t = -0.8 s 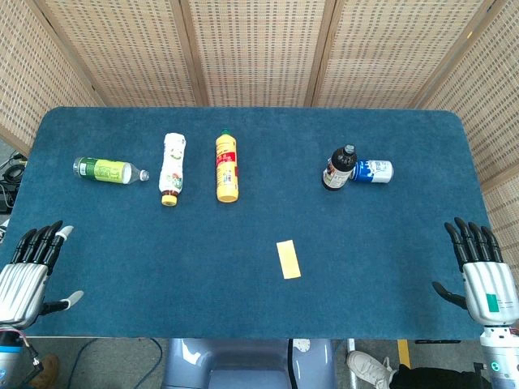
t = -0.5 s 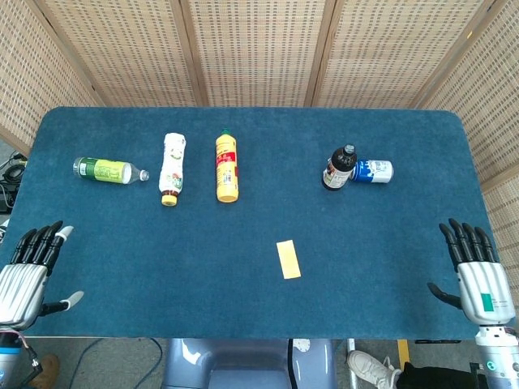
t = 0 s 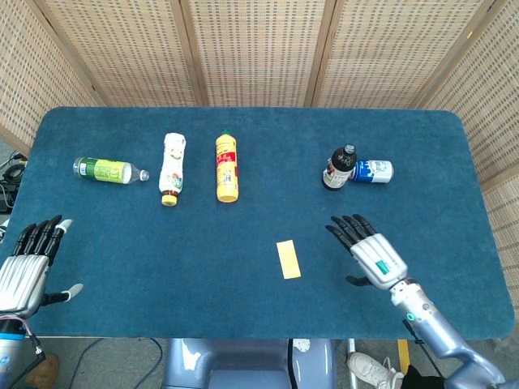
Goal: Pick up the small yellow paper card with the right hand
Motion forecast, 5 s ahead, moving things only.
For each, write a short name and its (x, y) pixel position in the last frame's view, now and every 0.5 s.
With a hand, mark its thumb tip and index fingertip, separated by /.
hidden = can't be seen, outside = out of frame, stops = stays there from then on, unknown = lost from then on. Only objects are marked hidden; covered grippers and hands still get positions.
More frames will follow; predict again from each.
small yellow paper card: (288, 259) (288, 259) (288, 259) (288, 259) (288, 259) (288, 259) (288, 259) (288, 258) (287, 256) (284, 247) (282, 237)
right robot hand: (347, 279)/(327, 227) (313, 282)/(291, 247) (300, 282)/(279, 250) (296, 281)/(275, 248) (291, 268)/(273, 236) (300, 279)/(278, 247) (299, 281)/(278, 250) (295, 276)/(278, 248) (292, 267)/(281, 249) (288, 252)/(281, 242) (282, 235)/(277, 225)

